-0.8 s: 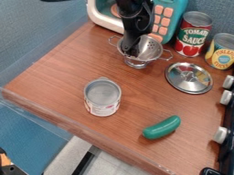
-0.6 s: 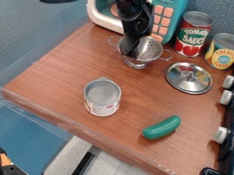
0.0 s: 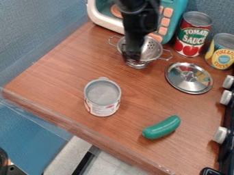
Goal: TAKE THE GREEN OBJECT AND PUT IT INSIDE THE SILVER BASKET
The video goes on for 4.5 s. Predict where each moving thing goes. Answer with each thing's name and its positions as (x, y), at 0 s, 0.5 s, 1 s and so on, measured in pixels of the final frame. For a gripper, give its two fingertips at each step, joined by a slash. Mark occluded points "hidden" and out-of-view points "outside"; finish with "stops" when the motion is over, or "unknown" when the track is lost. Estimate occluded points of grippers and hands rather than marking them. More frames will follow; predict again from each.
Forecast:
green toy cucumber: (162, 128) (162, 128) (162, 128) (160, 126) (157, 100) (163, 50) (154, 37) (142, 40) (139, 48) (139, 51)
black robot gripper: (135, 61)/(127, 58) (153, 103)/(142, 83) (163, 131)/(153, 104) (163, 135)/(156, 117) (160, 109)/(154, 95) (166, 58)/(161, 45) (157, 44)/(152, 32) (144, 46)/(139, 35) (142, 54)/(135, 42) (144, 57)/(135, 40)

